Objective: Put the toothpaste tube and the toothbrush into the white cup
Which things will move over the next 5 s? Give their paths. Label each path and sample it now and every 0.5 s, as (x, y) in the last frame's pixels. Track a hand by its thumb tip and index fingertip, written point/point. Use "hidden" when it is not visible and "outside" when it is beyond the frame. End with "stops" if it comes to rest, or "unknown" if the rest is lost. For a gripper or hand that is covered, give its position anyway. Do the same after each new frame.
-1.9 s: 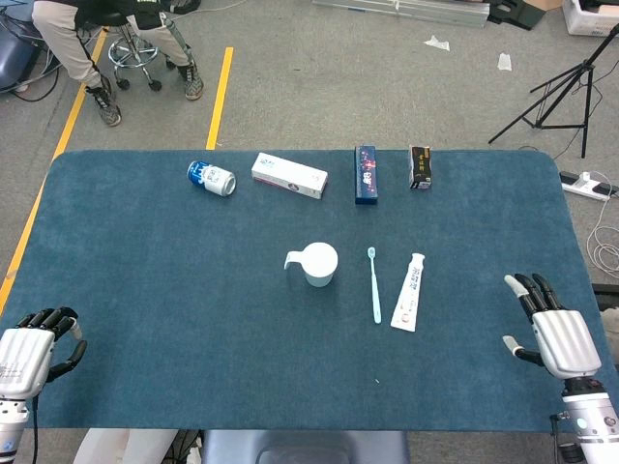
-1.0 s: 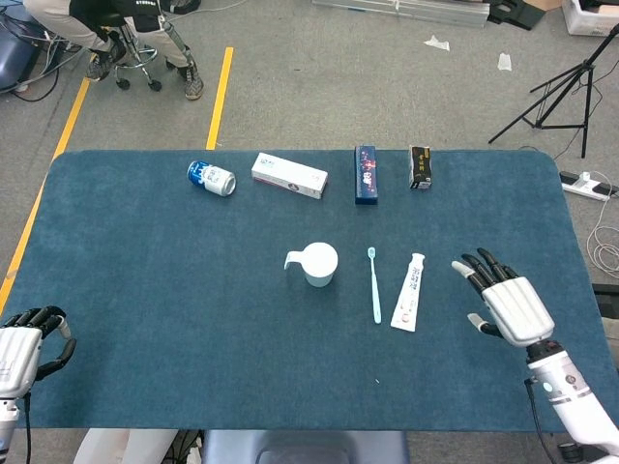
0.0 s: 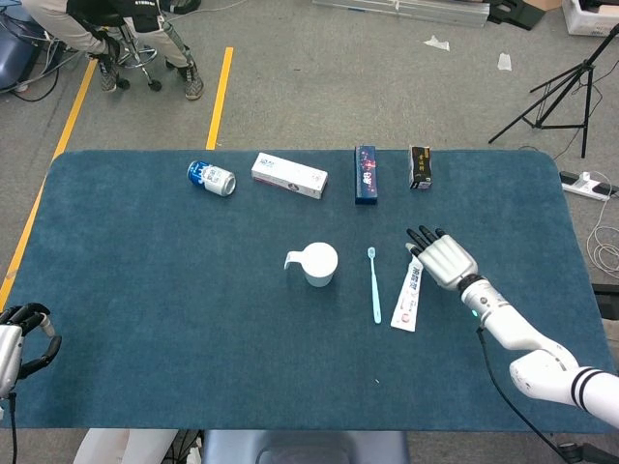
right robot hand: (431, 274)/(407, 246) (420, 280)/(399, 255) (428, 289)/(410, 266) (451, 298)/(436, 276) (431, 303)/(412, 271) (416, 307)/(397, 271) (407, 307)/(392, 275) (403, 306)/(392, 278) (399, 305)/(390, 281) (399, 304)/(392, 281) (403, 300)/(396, 275)

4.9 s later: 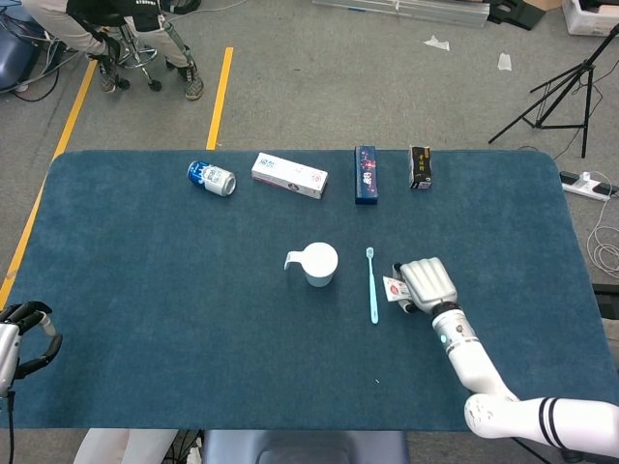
white toothpaste tube: (412, 292) (407, 285) (402, 282) (393, 271) (367, 258) (341, 250) (320, 245) (321, 250) (325, 255) (325, 260) (322, 259)
left robot hand: (59, 336)/(53, 334) (59, 336)/(53, 334) (59, 336)/(53, 334) (59, 336)/(53, 334) (57, 336)/(51, 334) (48, 333)/(42, 331) (39, 331)/(33, 329) stops
right robot hand: (402, 302)/(396, 276) (404, 294)/(399, 272) (404, 291)/(399, 267) (395, 281)/(390, 255) (371, 272)/(363, 243) (346, 264)/(337, 236) (326, 259)/(316, 233) (325, 261)/(315, 236) (328, 265)/(319, 243) (328, 271)/(319, 247) (328, 269)/(317, 247)

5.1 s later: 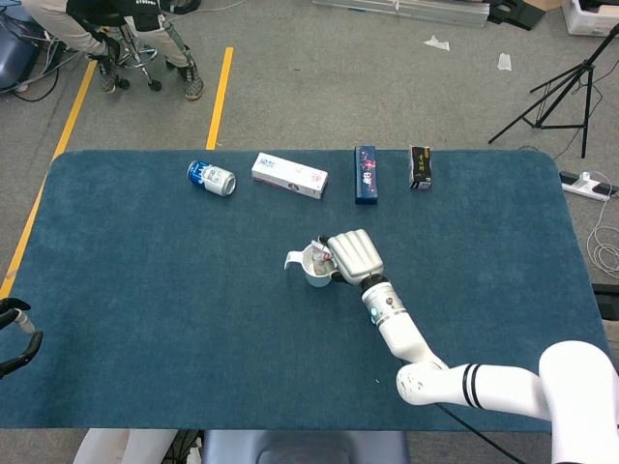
left robot hand: (39, 334)/(32, 331) (40, 334)/(33, 332) (43, 334)/(36, 332) (44, 335)/(37, 332) (45, 335)/(38, 333) stops
right robot hand: (328, 269)/(316, 247) (329, 270)/(318, 247) (333, 271)/(326, 250) (333, 275)/(327, 250) (337, 279)/(327, 245) (364, 283)/(350, 241) (402, 283)/(386, 249) (402, 286)/(386, 260) (387, 290)/(371, 268) (377, 294)/(361, 273) (374, 295)/(359, 275)

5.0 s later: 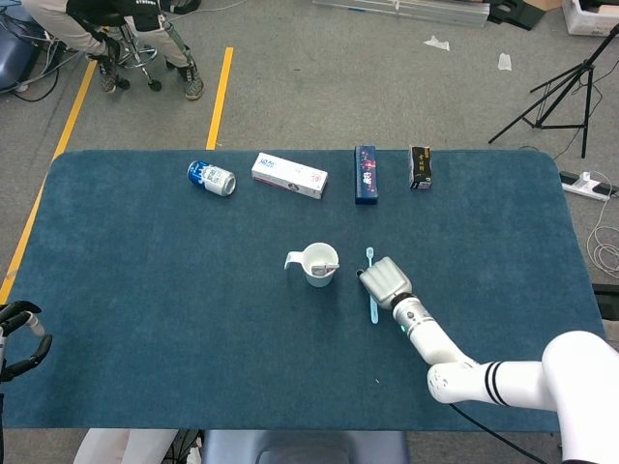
light blue toothbrush: (372, 285) (376, 286) (387, 289) (387, 289) (387, 289) (387, 289) (387, 289) (387, 289) (387, 289) (387, 289) (392, 293)
right robot hand: (374, 295)/(359, 275) (384, 294)/(369, 274) (398, 297)/(384, 276) (390, 302)/(372, 279) (385, 308)/(367, 285) (383, 312)/(365, 292) (378, 313)/(359, 294) (376, 313)/(357, 294) (375, 312)/(356, 296) (374, 311)/(358, 297) (375, 310)/(363, 301)

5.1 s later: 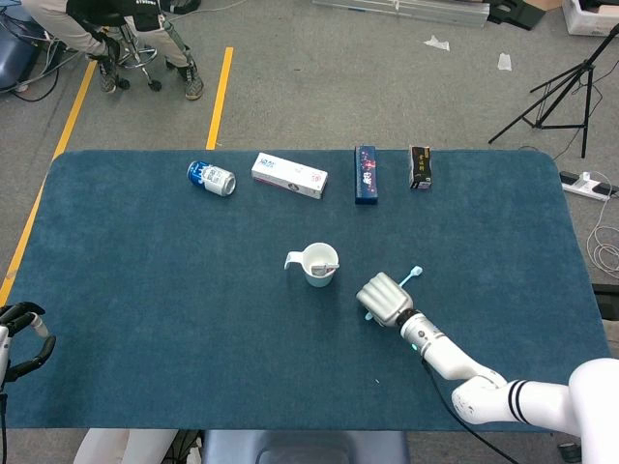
light blue toothbrush: (393, 294) (399, 291) (402, 290) (402, 280) (394, 267) (378, 253) (346, 253) (327, 250) (320, 252) (320, 257) (323, 259)
right robot hand: (375, 310)/(365, 302) (378, 307)/(368, 297) (382, 305)/(373, 294) (385, 297)/(375, 284) (379, 282)/(371, 267) (363, 271)/(361, 257) (339, 271)/(337, 258) (325, 266)/(321, 252) (319, 263)/(316, 250) (318, 266)/(315, 255) (322, 269)/(320, 256)

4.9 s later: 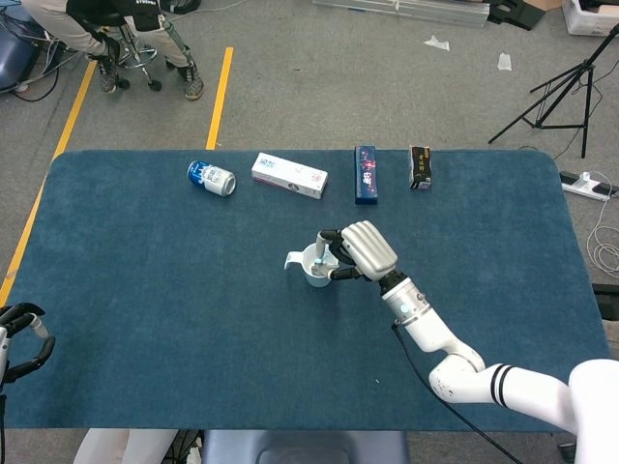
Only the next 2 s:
light blue toothbrush: (322, 259) (326, 260) (335, 261) stops
right robot hand: (321, 269)/(319, 256) (324, 269)/(323, 253) (334, 269)/(329, 241) (370, 276)/(361, 242) (440, 295)/(428, 253)

